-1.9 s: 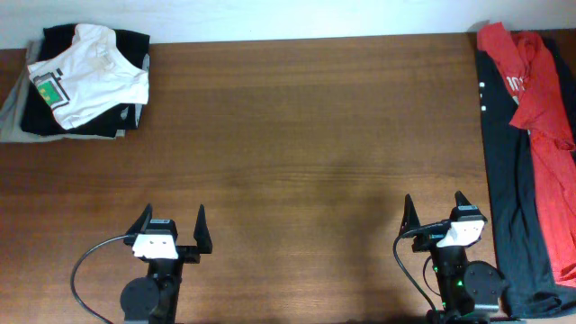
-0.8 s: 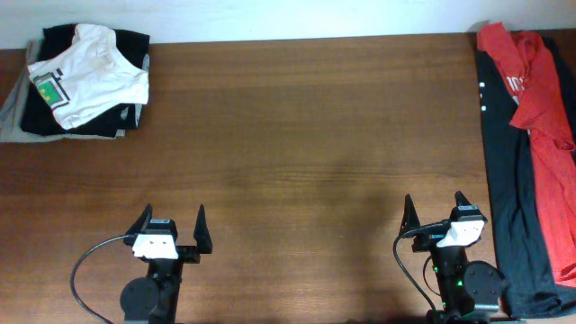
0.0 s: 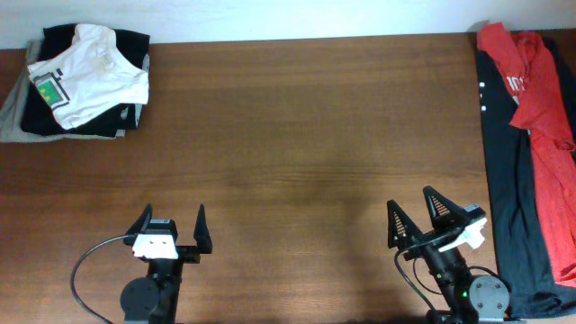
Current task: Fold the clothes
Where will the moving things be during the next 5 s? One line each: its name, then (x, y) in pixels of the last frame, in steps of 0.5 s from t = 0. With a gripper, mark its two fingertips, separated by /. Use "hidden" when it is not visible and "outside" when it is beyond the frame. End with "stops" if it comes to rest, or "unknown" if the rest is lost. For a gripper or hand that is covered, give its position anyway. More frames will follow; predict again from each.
red soccer T-shirt: (546, 144) (546, 144) (546, 144) (546, 144) (546, 144) (546, 144) (546, 144) (546, 144) (544, 144) (371, 169) (353, 177)
robot's right gripper: (392, 201)/(426, 188) (418, 177)/(464, 164) (500, 36)/(558, 47) (513, 109)/(560, 110) (509, 119)/(545, 119) (514, 122)/(538, 122) (511, 122)/(529, 120) (514, 123)/(514, 123) (543, 68)/(543, 68) (207, 97)/(207, 96) (294, 97)/(336, 87)

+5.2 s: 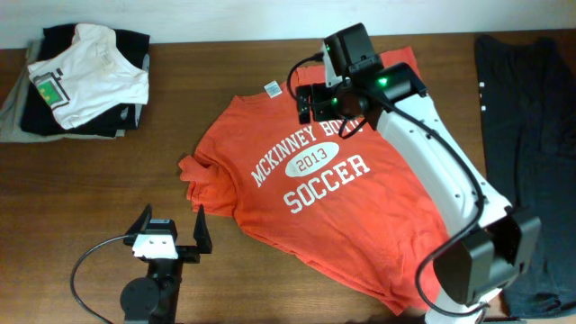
red soccer T-shirt: (347, 180) (347, 180) (347, 180) (347, 180) (342, 181) (319, 183) (295, 186) (286, 187) (286, 187) (286, 187) (291, 165)
robot's left gripper: (152, 205)/(200, 206) (174, 195)/(222, 210) (181, 162)/(224, 162) (176, 219)/(215, 202) (185, 212)/(209, 203) (193, 211)/(203, 207) (144, 206)/(144, 206) (133, 211)/(133, 211) (133, 211)/(133, 211) (133, 210)/(133, 210) (162, 196)/(162, 196)
robot's right gripper: (299, 106)/(342, 101) (305, 112)/(344, 119) (310, 111)/(348, 119) (309, 110)/(348, 118) (310, 111)/(348, 119) (310, 111)/(348, 119) (314, 103)/(353, 110) (354, 102)/(385, 119) (360, 109)/(385, 124) (366, 93)/(366, 93) (312, 19)/(344, 37)

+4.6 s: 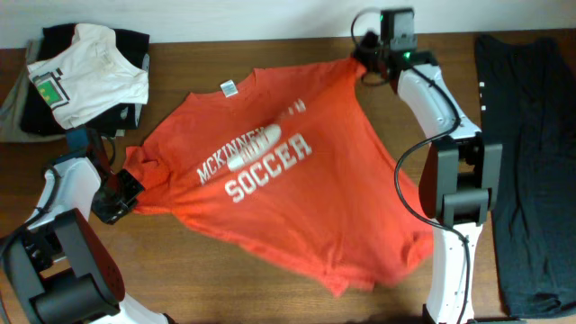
red soccer T-shirt: (290, 173) (291, 162) (293, 151) (293, 149) (293, 149) (293, 149) (287, 129) (282, 126) (279, 127) (282, 132) (284, 157)
robot's left gripper: (133, 209)/(133, 209) (165, 192)/(165, 192) (165, 194)/(165, 194) (164, 196)/(164, 196) (164, 196)/(164, 196) (164, 196)/(164, 196) (164, 195)/(164, 195) (164, 194)/(165, 194) (164, 195)/(165, 194) (163, 196)/(163, 196) (114, 184)/(114, 184)
robot's right gripper: (361, 45)/(361, 46) (356, 10)/(393, 31) (349, 31)/(402, 42) (349, 186)/(397, 180) (347, 187)/(384, 191) (353, 190)/(386, 195) (389, 150)/(390, 150) (371, 148)/(408, 160) (375, 169)/(386, 172) (392, 180)/(393, 181) (445, 160)/(445, 160)

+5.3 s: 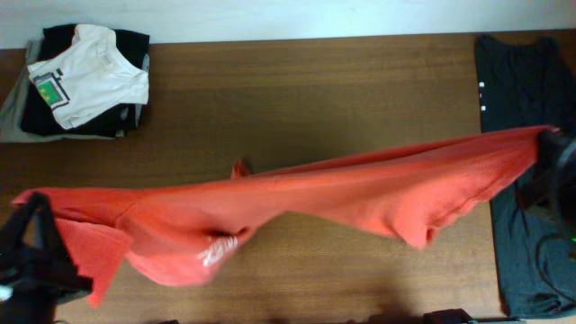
red soccer T-shirt: (275, 202) (296, 148) (291, 157) (291, 157) (291, 157) (291, 158) (289, 161) stops
robot's left gripper: (39, 189)/(39, 189) (125, 75)/(125, 75) (134, 147)/(177, 128) (188, 183)/(241, 179) (244, 266)/(285, 251) (241, 256)/(270, 244) (221, 255)/(221, 255) (196, 294)/(229, 280) (214, 302)/(244, 288) (212, 297)/(223, 292) (219, 292)/(219, 292)
robot's right gripper: (545, 128)/(546, 128) (447, 36)/(449, 36) (421, 87)/(464, 104) (420, 86)/(463, 103) (420, 86)/(463, 103) (415, 108)/(456, 124) (415, 111)/(457, 127) (417, 122)/(460, 137) (416, 123)/(459, 136) (416, 124)/(459, 137) (419, 173)/(453, 187)

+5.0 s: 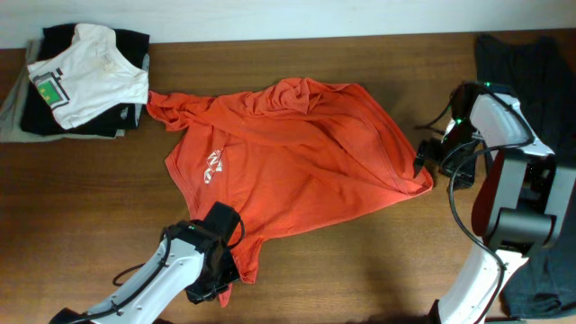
red soccer T-shirt: (288, 163) (292, 155) (297, 176) (295, 170) (292, 126) (297, 180) (295, 187) (293, 173) stops
robot's left gripper: (219, 291)/(219, 291) (217, 277)/(217, 277) (24, 183)/(24, 183) outside (142, 132)/(142, 132) (155, 252)/(155, 252) (155, 284)/(155, 284) (164, 234)/(164, 234) (169, 199)/(172, 196) (174, 199)/(182, 194) (226, 208)/(226, 208)
robot's right gripper: (415, 178)/(448, 191) (425, 186)/(426, 186) (559, 83)/(560, 83) outside (487, 116)/(487, 116) (474, 214)/(475, 214) (461, 244)/(461, 244) (453, 219)/(453, 219) (443, 197)/(452, 205) (399, 204)/(410, 210) (392, 206)/(403, 212)

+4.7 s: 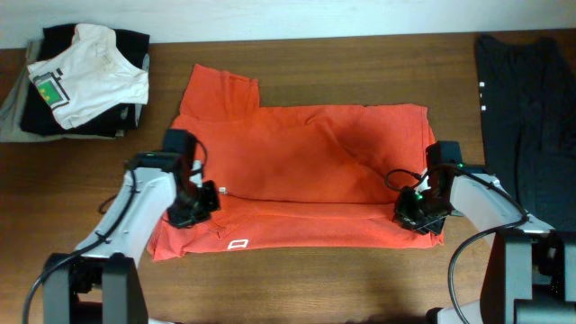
red soccer T-shirt: (293, 173) (293, 169) (292, 169) (296, 174) (301, 178) (305, 182) (305, 182) (305, 182) (305, 182) (305, 184) (308, 200)
robot's left gripper: (206, 218)/(206, 218) (216, 200)/(216, 200) (196, 206)/(196, 206) (186, 255)/(186, 255) (157, 119)/(200, 108) (195, 78)/(229, 78) (207, 86)/(211, 86) (213, 91)/(213, 91) (213, 91)/(213, 91) (210, 106)/(210, 106) (157, 150)/(157, 150)
robot's right gripper: (394, 221)/(402, 226) (396, 202)/(410, 210) (407, 208)/(429, 218) (419, 253)/(419, 253) (416, 196)/(458, 218) (405, 196)/(447, 214) (404, 193)/(446, 213) (426, 124)/(465, 137) (430, 127)/(451, 133) (443, 130)/(443, 130) (469, 157)/(469, 157)

